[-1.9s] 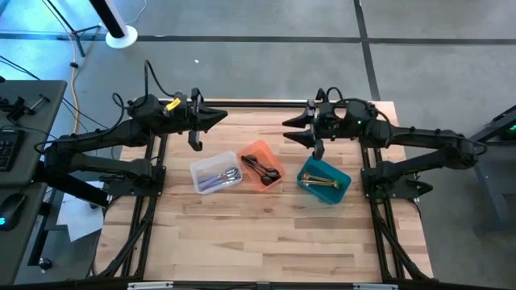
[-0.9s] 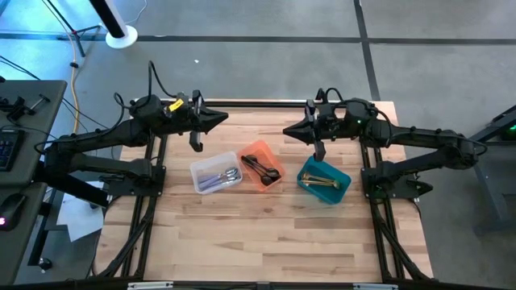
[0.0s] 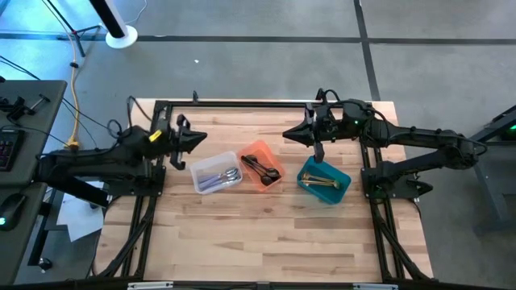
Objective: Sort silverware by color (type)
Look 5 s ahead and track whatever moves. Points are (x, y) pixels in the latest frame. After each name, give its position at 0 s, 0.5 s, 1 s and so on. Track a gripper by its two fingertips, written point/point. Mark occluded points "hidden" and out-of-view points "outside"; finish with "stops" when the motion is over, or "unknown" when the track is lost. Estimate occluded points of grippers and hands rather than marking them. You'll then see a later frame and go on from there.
robot's left gripper: (209, 135)/(209, 135) (204, 144)/(204, 144) (202, 149)/(202, 149) (202, 158)/(202, 158) (205, 162)/(205, 162) stops
robot's right gripper: (283, 134)/(283, 134) (283, 134)/(283, 134) (284, 138)/(284, 138) (286, 140)/(286, 140) (286, 139)/(286, 139) (307, 148)/(307, 148) (325, 154)/(325, 154) (329, 156)/(329, 156) (325, 161)/(325, 161) (323, 161)/(323, 161) (320, 162)/(320, 162)

